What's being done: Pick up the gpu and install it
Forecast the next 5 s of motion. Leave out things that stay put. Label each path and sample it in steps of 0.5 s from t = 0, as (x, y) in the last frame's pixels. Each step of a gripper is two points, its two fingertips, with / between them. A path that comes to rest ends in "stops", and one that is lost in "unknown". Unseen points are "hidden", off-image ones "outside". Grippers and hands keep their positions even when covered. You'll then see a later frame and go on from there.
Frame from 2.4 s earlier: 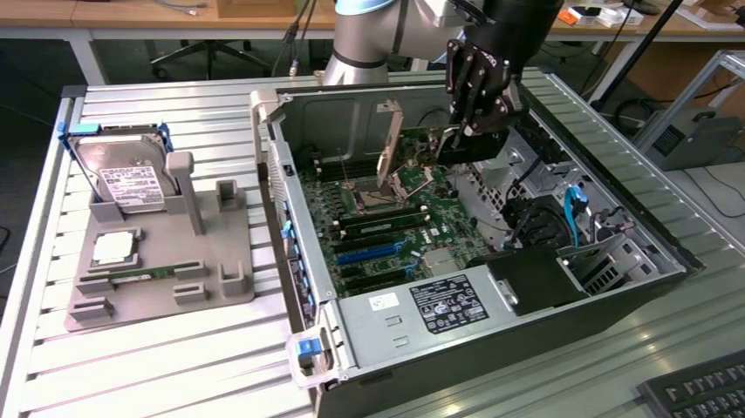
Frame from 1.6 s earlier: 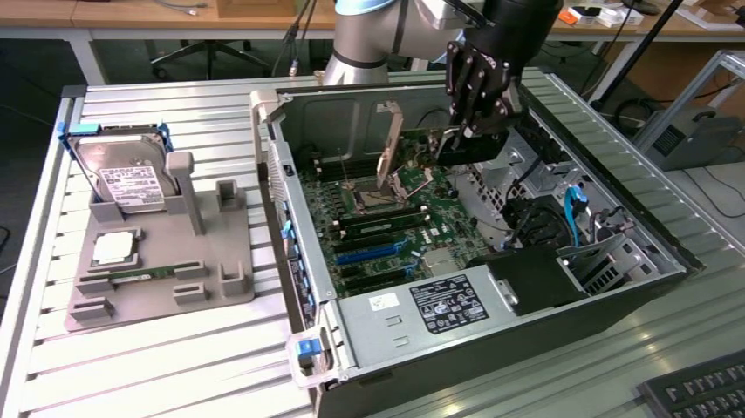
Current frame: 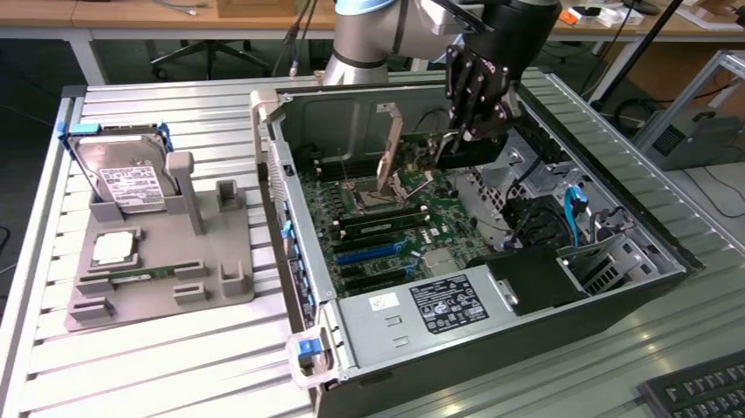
graphics card with metal bracket: (439, 150) (439, 151) (439, 153) (438, 159) (438, 162) (437, 165) (436, 168) stops
black two-finger gripper: (462, 147)/(459, 143) (462, 149)/(459, 144) (462, 151)/(458, 146) (461, 157)/(458, 152) (460, 160)/(457, 155) (460, 163)/(456, 158) (460, 166)/(456, 161) stops

